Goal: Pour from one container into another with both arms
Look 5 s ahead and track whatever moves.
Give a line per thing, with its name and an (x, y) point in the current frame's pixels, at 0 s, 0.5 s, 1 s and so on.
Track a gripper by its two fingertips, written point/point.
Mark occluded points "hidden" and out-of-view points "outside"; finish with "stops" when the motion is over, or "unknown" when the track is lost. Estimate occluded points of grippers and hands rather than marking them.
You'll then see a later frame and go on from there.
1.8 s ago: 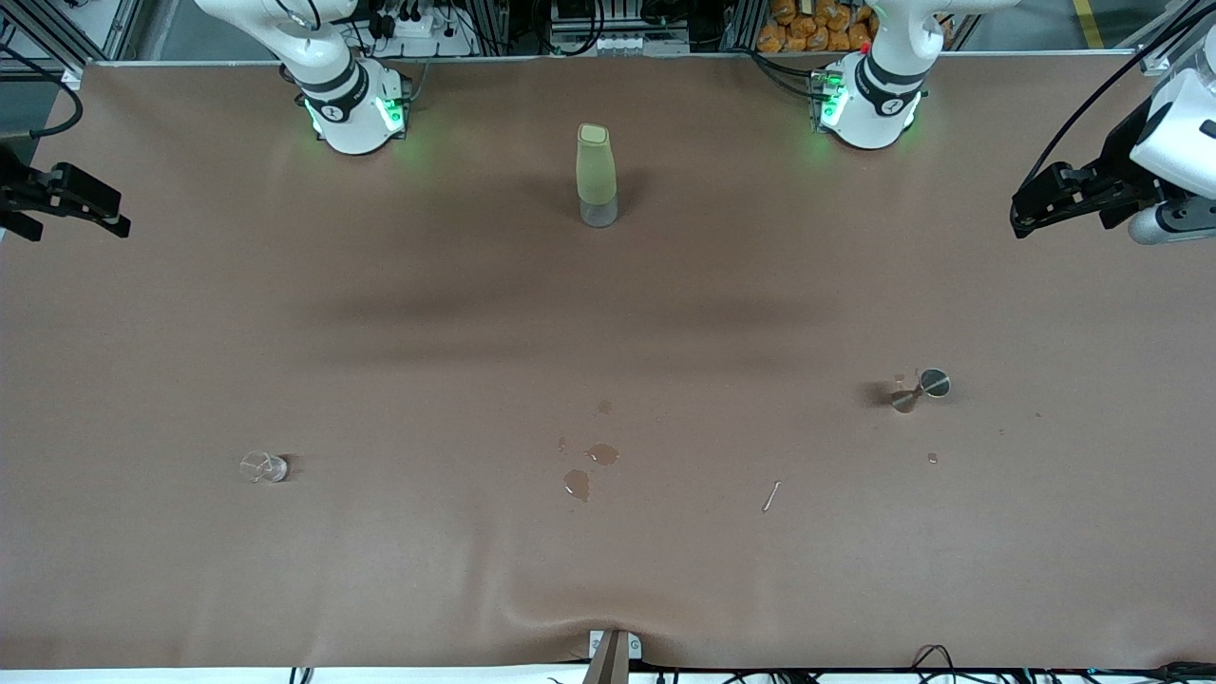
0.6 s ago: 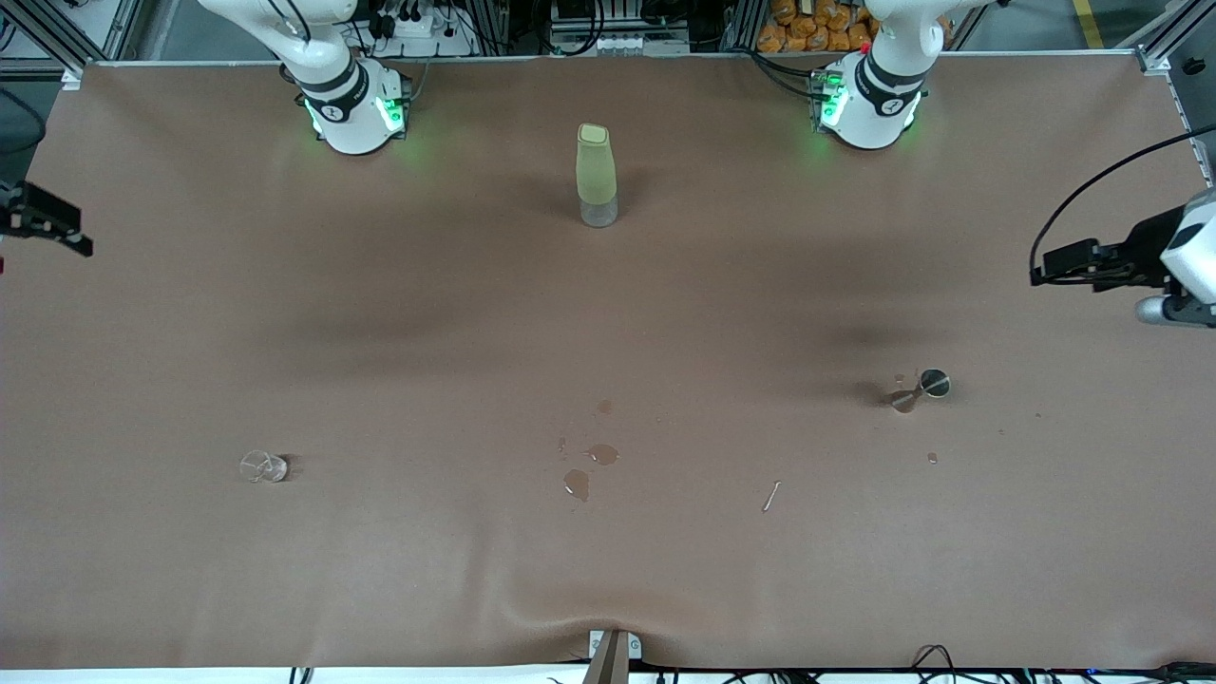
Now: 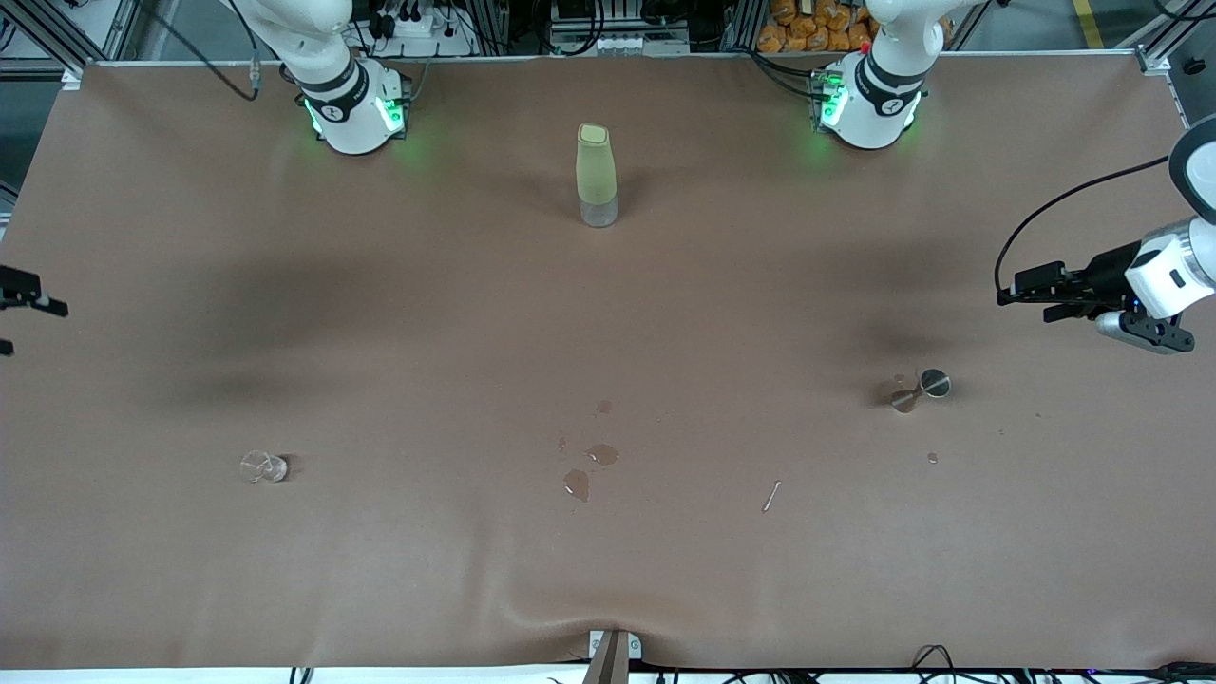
metal jigger: (921, 389) (921, 389) (921, 389) (921, 389) (921, 389) (921, 389) (921, 389) (921, 389) (920, 389) (894, 394) (816, 402)
robot's left gripper: (1001, 302)/(1044, 316) (1000, 319)/(1023, 352) (968, 343)/(984, 385) (940, 360)/(951, 397) (923, 375)/(935, 409) (919, 383)/(929, 413) (913, 384)/(922, 412) (907, 387)/(915, 412) (906, 393)/(910, 405) (884, 394)/(886, 405) (816, 414)/(818, 426)
robot's right gripper: (13, 347)/(65, 311) (70, 399)/(106, 356) (132, 439)/(161, 390) (176, 465)/(207, 416) (219, 477)/(250, 431) (247, 491)/(278, 446) (250, 499)/(282, 454) (254, 506)/(286, 461) (265, 509)/(294, 468) (283, 498)/(292, 486) (288, 512)/(293, 506)

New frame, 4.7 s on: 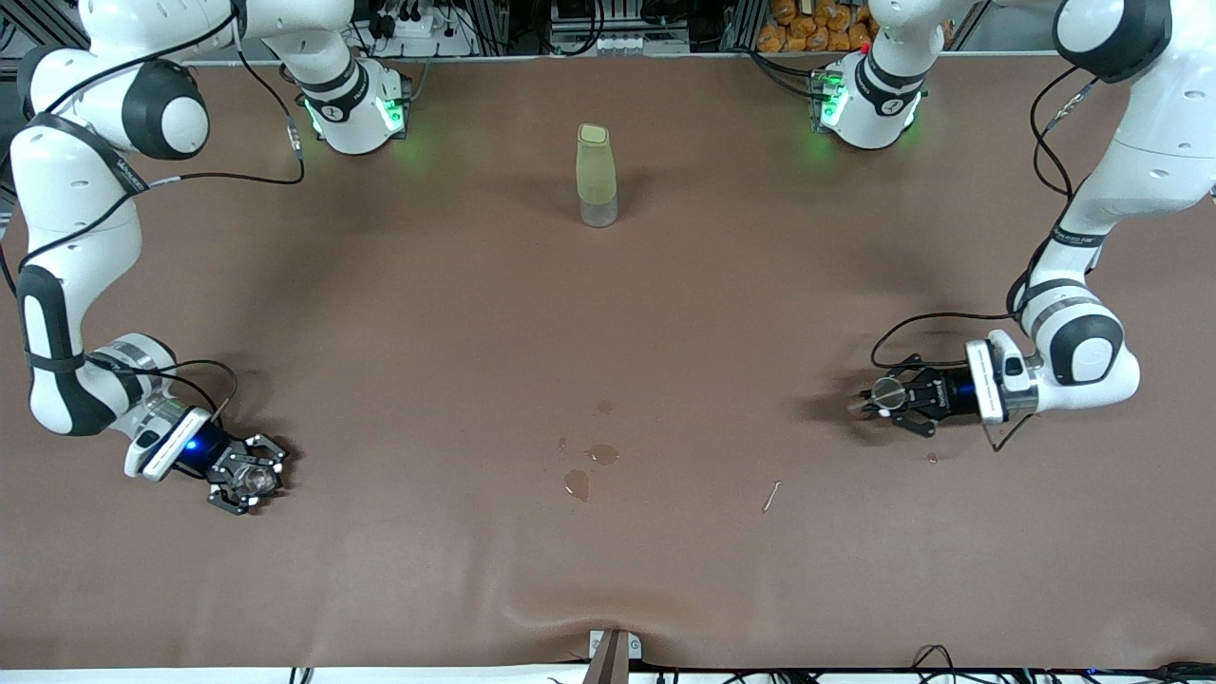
small clear glass: (256, 477) (289, 490) (322, 502) (376, 498) (449, 461) (482, 433) (495, 414) (507, 407) (520, 402) (530, 399) (533, 399)
metal jigger: (878, 397) (778, 405) (677, 414) (600, 421) (572, 437) (567, 448) (560, 444) (556, 441) (553, 438) stops
robot's left gripper: (861, 397)/(863, 409) (775, 421)/(778, 434) (661, 421)/(665, 434) (585, 421)/(590, 433) (561, 441)/(567, 453) (559, 457)/(565, 469) (551, 452)/(558, 463) (542, 445)/(549, 457) stops
robot's right gripper: (282, 500)/(287, 493) (312, 514)/(316, 508) (352, 529)/(355, 522) (417, 514)/(419, 505) (503, 467)/(504, 458) (540, 437)/(541, 428) (546, 407)/(546, 398) (560, 394)/(560, 387) (575, 382)/(575, 376) stops

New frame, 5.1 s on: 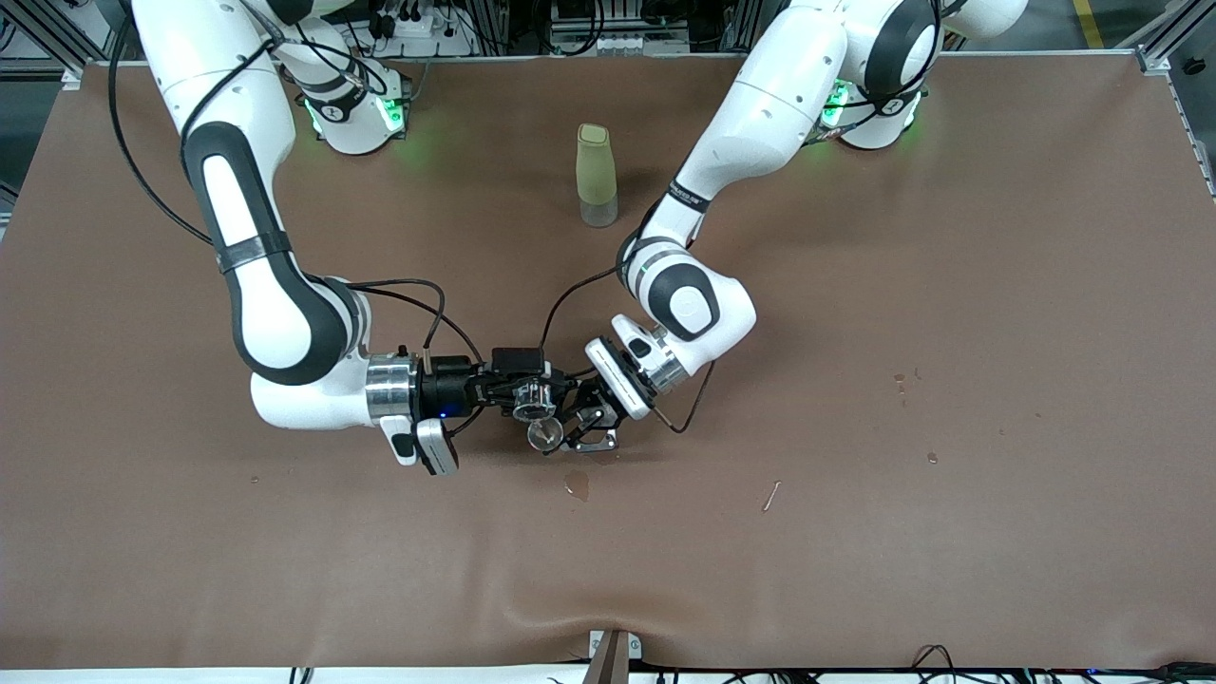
small clear glass: (534, 399) (536, 399) (538, 399) (539, 399) (540, 399) (541, 400) (541, 401) (539, 403) (538, 406) (501, 424) (459, 444)
metal jigger: (547, 435) (547, 435) (547, 435) (547, 435) (547, 435) (547, 435) (547, 435) (547, 435) (549, 435) (584, 449) (623, 465)
robot's left gripper: (537, 442)/(544, 453) (537, 442)/(545, 453) (538, 442)/(545, 453) (539, 443)/(546, 454) (539, 443)/(546, 454) (538, 443)/(546, 454) (538, 443)/(545, 453) (539, 443)/(546, 453) (539, 443)/(547, 454) (541, 445)/(549, 456) (564, 465)/(572, 475)
robot's right gripper: (579, 381)/(579, 376) (581, 381)/(581, 378) (584, 380)/(584, 376) (585, 379)/(584, 376) (585, 380)/(584, 377) (585, 382)/(585, 380) (590, 381)/(589, 380) (587, 384)/(586, 383) (586, 387)/(585, 387) (585, 387)/(584, 388) (559, 408)/(558, 405)

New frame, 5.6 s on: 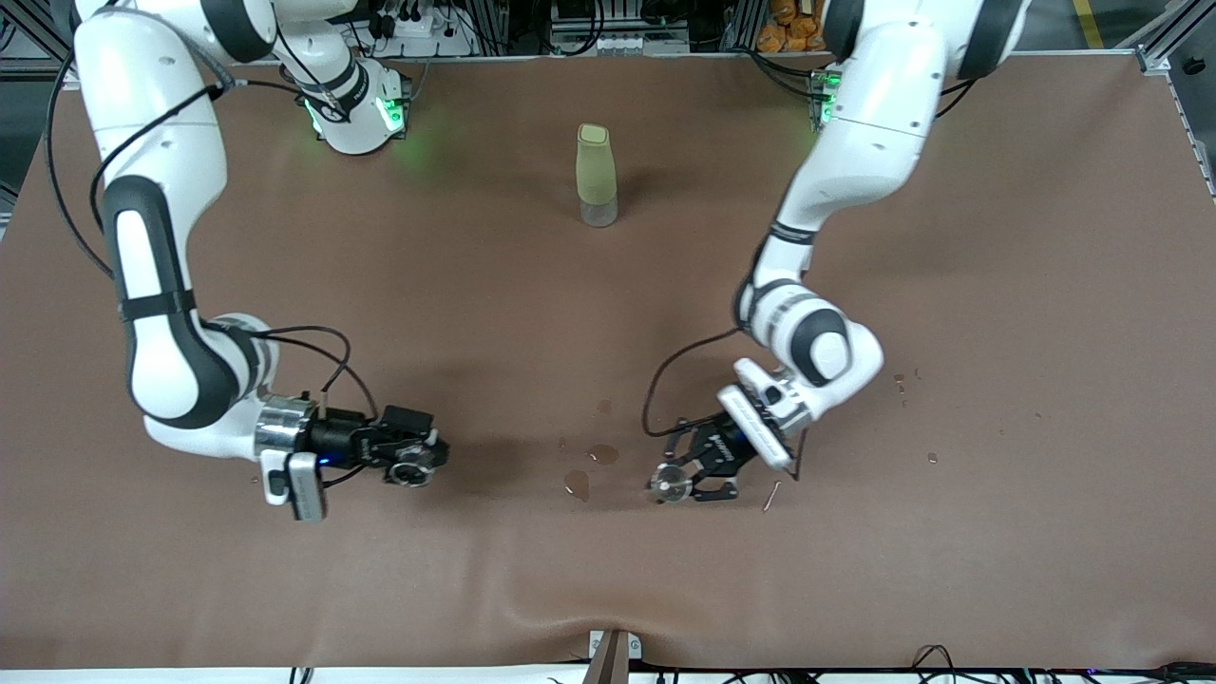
small clear glass: (412, 466) (344, 472) (275, 479) (237, 481) stops
metal jigger: (667, 483) (763, 453) (858, 424) (916, 401) (928, 384) stops
robot's left gripper: (650, 489)/(658, 501) (737, 474)/(744, 486) (849, 436)/(854, 448) (911, 393)/(914, 405) (909, 384)/(912, 395) (914, 374)/(918, 393) (932, 351)/(939, 401) (1023, 345)/(1028, 393) (1053, 358)/(1067, 403) (1015, 348)/(1060, 380) (926, 340)/(994, 343)
robot's right gripper: (461, 458)/(462, 453) (384, 490)/(386, 484) (301, 505)/(305, 499) (248, 504)/(252, 499) (266, 497)/(270, 491) (241, 513)/(268, 476) (192, 516)/(227, 471) (159, 512)/(193, 461) (123, 484)/(172, 430) (115, 426)/(179, 377) (66, 310)/(140, 281)

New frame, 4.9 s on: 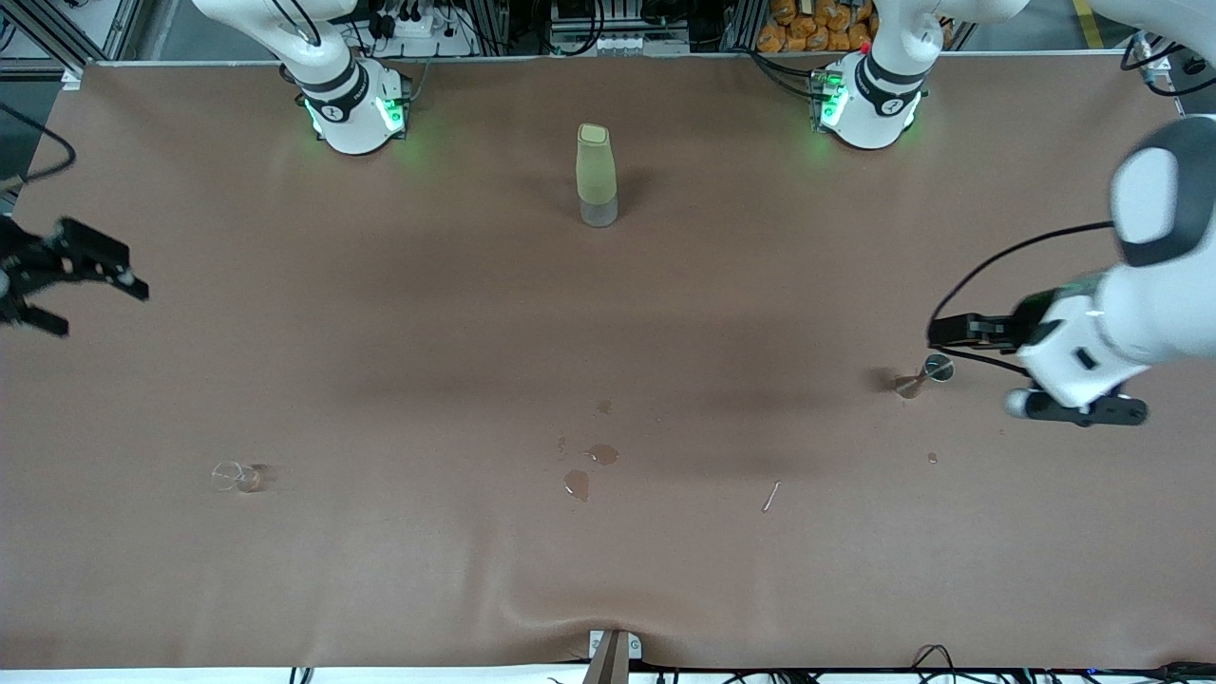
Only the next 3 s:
robot's left gripper: (932, 341)/(998, 346) (954, 319)/(1025, 323) (978, 272)/(1052, 276) (1006, 247)/(1084, 242) (1042, 239)/(1128, 232) (1050, 237)/(1134, 230) (1058, 236)/(1141, 229)
robot's right gripper: (71, 327)/(145, 294) (58, 239)/(135, 233) (52, 229)/(130, 228) (43, 233)/(119, 234) (38, 238)/(114, 240) stops

